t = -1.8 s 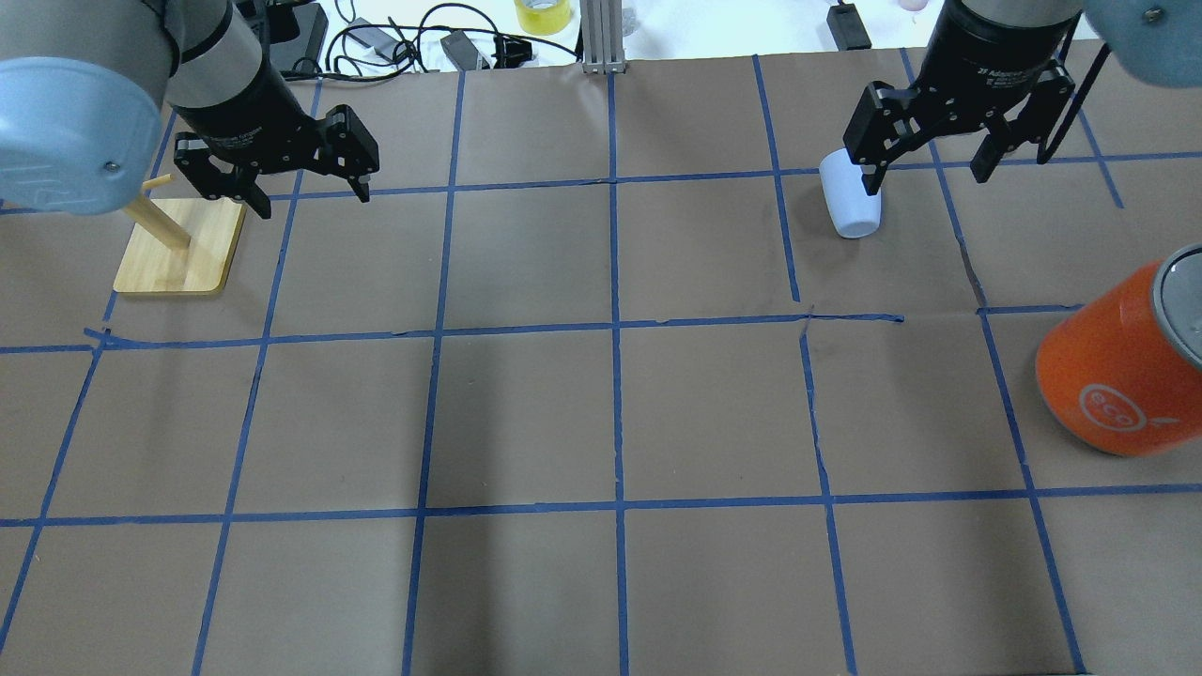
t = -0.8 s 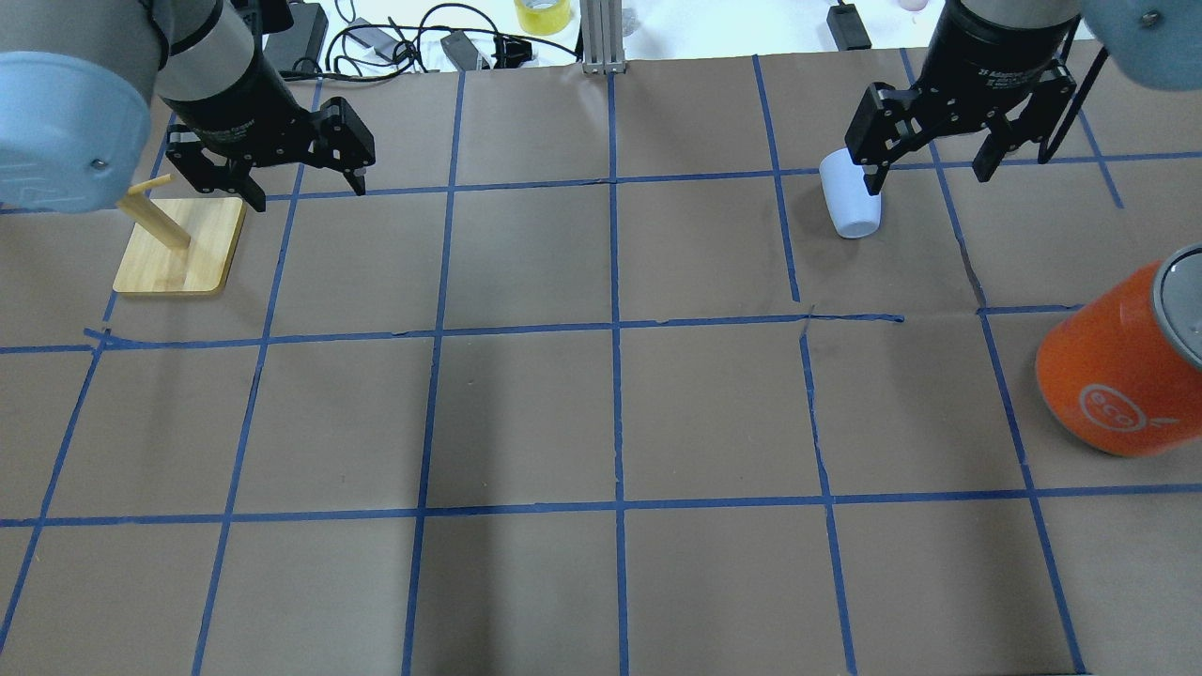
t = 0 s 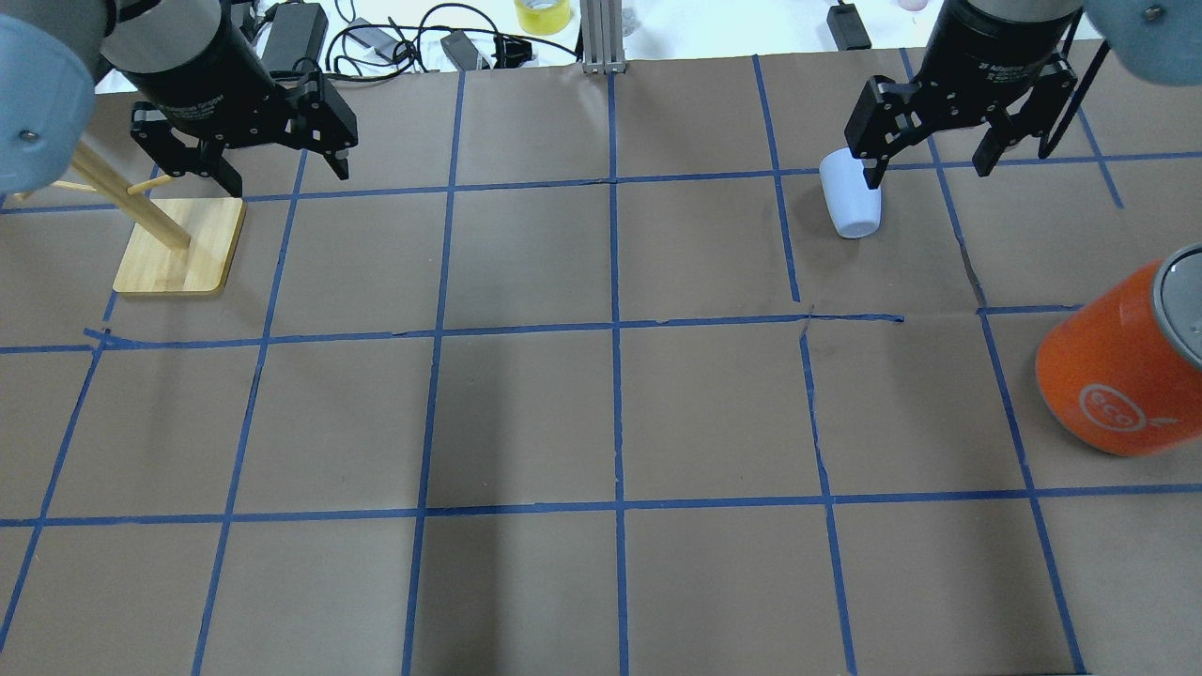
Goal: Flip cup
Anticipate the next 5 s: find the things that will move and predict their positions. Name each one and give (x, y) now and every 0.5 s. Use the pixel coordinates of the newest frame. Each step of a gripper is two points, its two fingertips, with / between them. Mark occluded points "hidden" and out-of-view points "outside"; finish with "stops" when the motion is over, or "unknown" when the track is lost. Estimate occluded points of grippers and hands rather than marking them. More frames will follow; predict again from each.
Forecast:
pale blue cup: (849, 193) (849, 193) (849, 193) (849, 193) (849, 193) (855, 195) (856, 183) (788, 174) (683, 174) (600, 190) (581, 217)
robot's left gripper: (245, 190)/(341, 173) (234, 196)/(333, 178) (230, 205)/(331, 188) (232, 208)/(332, 190) (237, 220)/(336, 204) stops
robot's right gripper: (873, 182)/(974, 170) (880, 174)/(979, 164) (869, 153)/(959, 143) (857, 158)/(935, 152) (844, 185)/(911, 184) (829, 198)/(890, 198) (831, 188)/(882, 188) (782, 165)/(832, 152) (662, 194)/(693, 154) (585, 223)/(587, 174) (548, 256)/(545, 207)

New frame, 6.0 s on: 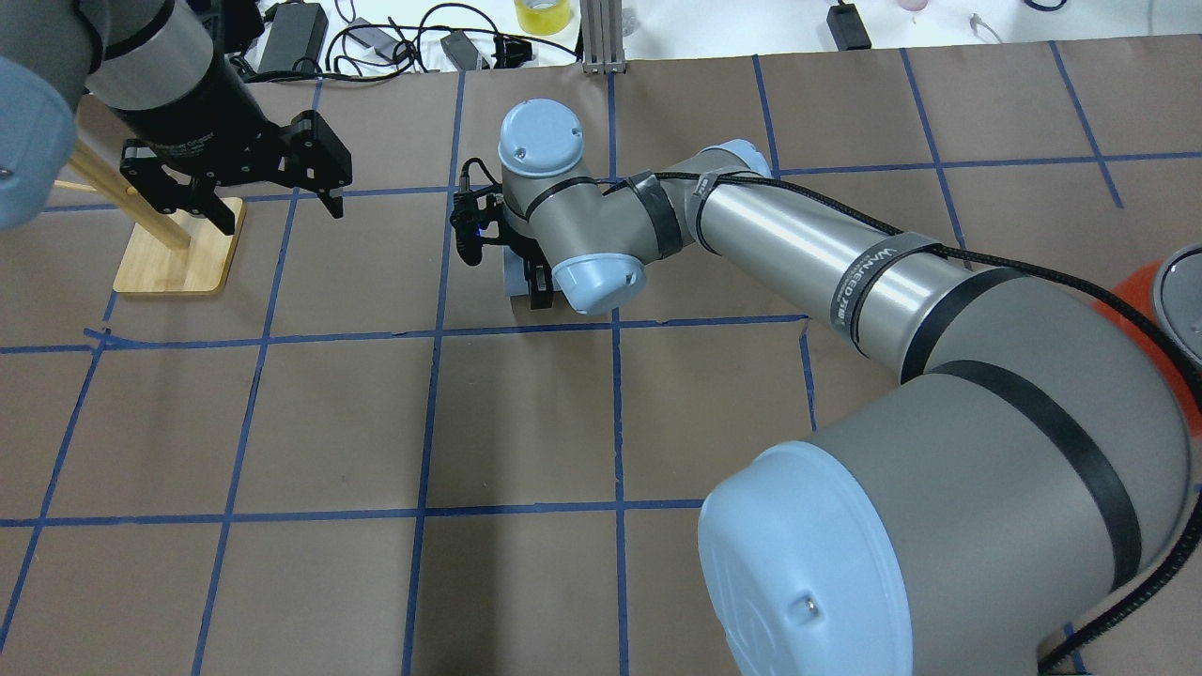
robot's left gripper: (237, 227)/(336, 210) (238, 228)/(337, 211) (239, 230)/(336, 213) (267, 238)/(352, 210) (354, 231)/(419, 195) (418, 219)/(469, 180) (445, 246)/(489, 209) (461, 251)/(500, 216) (472, 264)/(509, 231) (488, 277)/(521, 243) (502, 276)/(532, 245)
robot's right gripper: (539, 297)/(534, 249) (536, 298)/(530, 241) (530, 283)/(536, 223) (585, 254)/(623, 196) (725, 215)/(796, 182) (792, 192)/(883, 174) (814, 177)/(911, 166) (850, 187)/(946, 182) (843, 188)/(939, 187) (856, 177)/(956, 175) (861, 179)/(963, 177)

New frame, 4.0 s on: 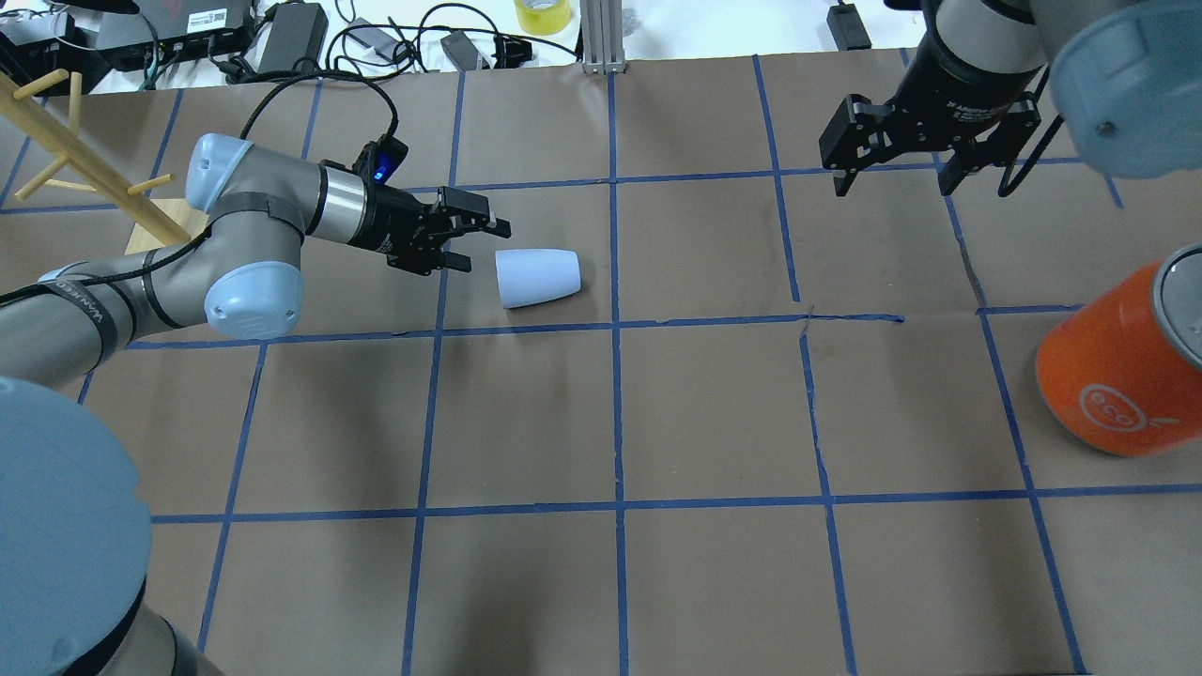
pale blue cup: (537, 278) (537, 278) (537, 278) (537, 276) (539, 273) (532, 257) (501, 233) (408, 225) (365, 219) (331, 215) (345, 222)
robot's left gripper: (473, 264)/(509, 232) (488, 277)/(521, 243) (502, 276)/(532, 245) (514, 267)/(541, 241) (523, 255)/(537, 243) (527, 241)/(530, 238) (503, 205)/(505, 202) (412, 199)/(415, 197) (344, 192)/(349, 192) (350, 196)/(354, 195) (352, 199)/(361, 198)
robot's right gripper: (843, 188)/(939, 187) (857, 177)/(957, 174) (861, 179)/(963, 177) (863, 184)/(966, 182) (864, 188)/(966, 186) (864, 200)/(967, 198) stops

